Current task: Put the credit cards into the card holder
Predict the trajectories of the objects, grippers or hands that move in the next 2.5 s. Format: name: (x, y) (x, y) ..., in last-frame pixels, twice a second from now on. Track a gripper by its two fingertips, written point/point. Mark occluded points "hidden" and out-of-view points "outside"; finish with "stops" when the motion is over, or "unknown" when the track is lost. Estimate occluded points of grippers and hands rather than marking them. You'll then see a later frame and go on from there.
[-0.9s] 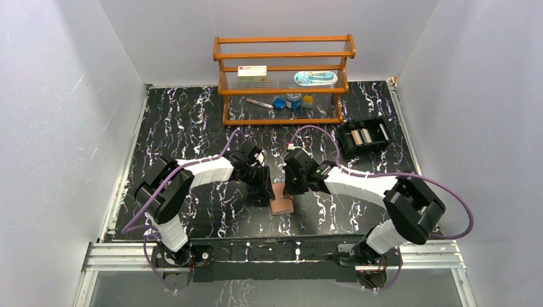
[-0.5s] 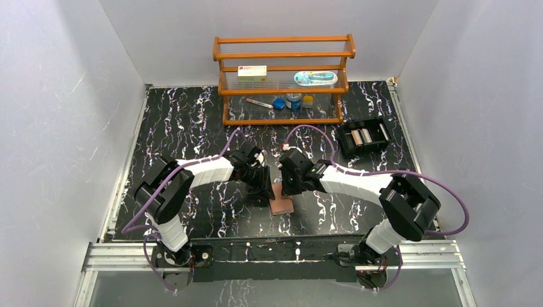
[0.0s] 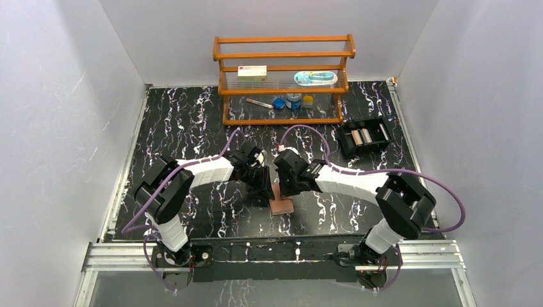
robot's left gripper: (269, 200)/(274, 198) (269, 200)/(274, 198) (269, 200)/(274, 198) (260, 185)/(269, 182) (227, 141)/(252, 137) (218, 156)/(242, 155)
robot's right gripper: (282, 194)/(282, 194) (281, 195)/(281, 195) (276, 194)/(276, 194) (273, 183)/(282, 181) (284, 152)/(309, 148) (305, 159)/(329, 159)

